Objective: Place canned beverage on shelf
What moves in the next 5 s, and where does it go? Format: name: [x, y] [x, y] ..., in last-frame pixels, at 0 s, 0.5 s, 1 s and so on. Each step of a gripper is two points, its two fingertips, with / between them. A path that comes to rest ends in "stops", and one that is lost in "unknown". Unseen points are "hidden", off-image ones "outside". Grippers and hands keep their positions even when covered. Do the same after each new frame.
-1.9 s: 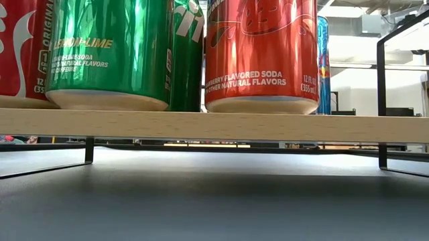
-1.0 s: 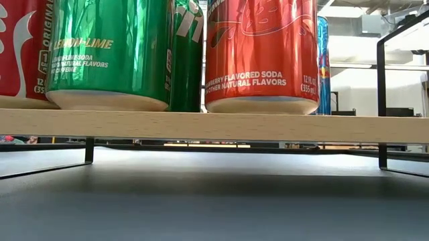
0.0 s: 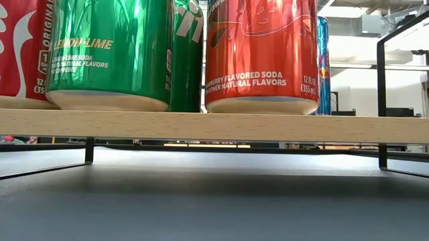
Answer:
blue and silver Red Bull can: hidden hidden hidden hidden [342, 21] hidden hidden hidden hidden [249, 132] [240, 142]
black robot gripper: outside outside outside outside [332, 7]/[328, 17] [309, 35]/[305, 45] [285, 64]/[282, 72] [268, 89]/[264, 95] [259, 103]/[251, 108] [251, 116]/[240, 119] [247, 123]/[227, 125]

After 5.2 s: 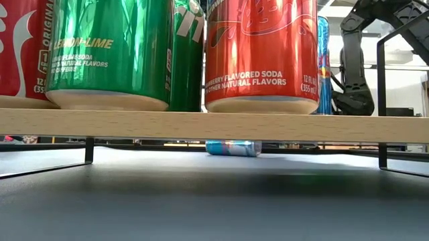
blue and silver Red Bull can: [233, 148] [231, 148] [226, 148] [222, 148] [224, 148] [227, 147] [227, 139] hidden hidden hidden hidden
black robot gripper: [247, 125]/[221, 126] [245, 127]/[214, 128] [242, 137]/[208, 136] [242, 150]/[204, 147] [242, 154]/[207, 152] [241, 155]/[212, 155] [240, 129]/[216, 130] [248, 82]/[225, 85] [267, 47]/[246, 51] [259, 32]/[237, 35] [251, 17]/[228, 20]

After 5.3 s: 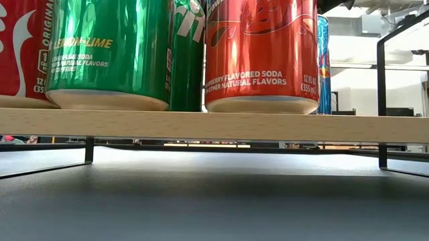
blue and silver Red Bull can: hidden hidden hidden hidden hidden hidden hidden hidden hidden [382, 0] [394, 1]

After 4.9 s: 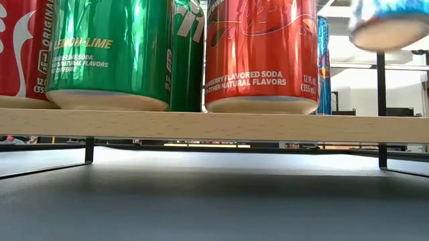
blue and silver Red Bull can: [399, 0] [367, 13] [366, 23] [365, 33] [363, 35] [361, 35] [361, 35] [361, 35] [361, 35] [360, 35] [358, 38]

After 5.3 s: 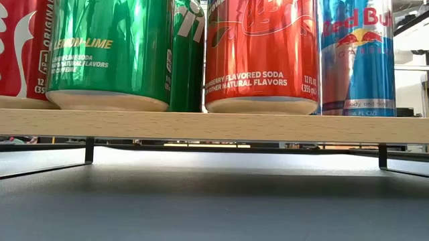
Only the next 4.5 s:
blue and silver Red Bull can: [357, 39] [354, 39] [351, 38] [351, 38] [351, 38] [351, 37] [351, 37] [351, 37] [348, 39] [340, 46]

